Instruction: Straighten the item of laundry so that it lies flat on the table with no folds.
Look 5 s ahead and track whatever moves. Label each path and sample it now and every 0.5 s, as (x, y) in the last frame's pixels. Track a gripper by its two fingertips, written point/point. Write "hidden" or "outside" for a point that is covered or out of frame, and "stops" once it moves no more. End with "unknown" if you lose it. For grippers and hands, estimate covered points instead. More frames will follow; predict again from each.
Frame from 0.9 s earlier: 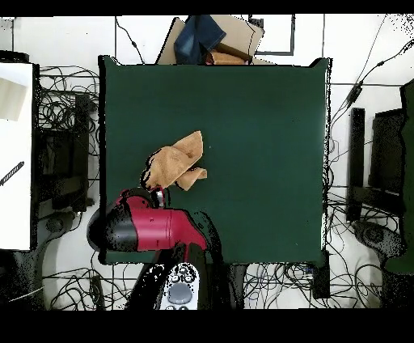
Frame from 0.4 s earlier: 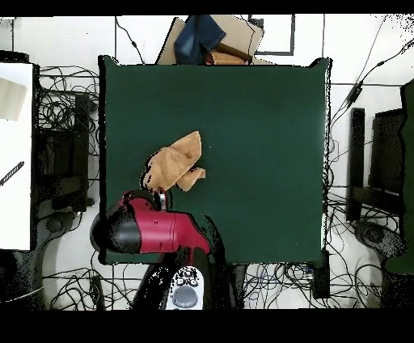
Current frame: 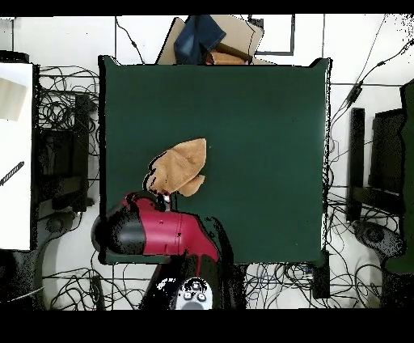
tan towel: (178, 168) (201, 172) (223, 161) (236, 159) (237, 161) (248, 155) (258, 125) (251, 112) (221, 98) (208, 94) (207, 97)
gripper: (160, 190)/(160, 190) (195, 192)/(195, 192) (245, 179)/(245, 179) (266, 181)/(266, 181) (264, 181)/(264, 181) (271, 169)/(271, 169) (282, 133)/(282, 133) (257, 101)/(257, 101) (208, 104)/(208, 104) (197, 124)/(197, 124) (194, 137)/(194, 137)

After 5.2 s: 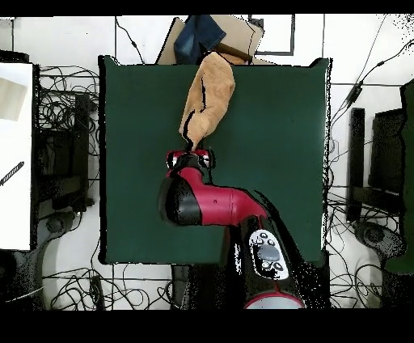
tan towel: (207, 98) (205, 108) (195, 134) (193, 148) (200, 150) (201, 150) (201, 150) (204, 153) (205, 160) (214, 173) (217, 177)
gripper: (193, 142)/(193, 142) (198, 155)/(198, 155) (179, 174)/(179, 174) (192, 175)/(199, 176) (205, 167)/(221, 170) (200, 168)/(215, 171) (206, 171)/(222, 174) (197, 179)/(212, 182) (184, 204)/(198, 206) (176, 227)/(190, 229) (172, 233)/(186, 235)

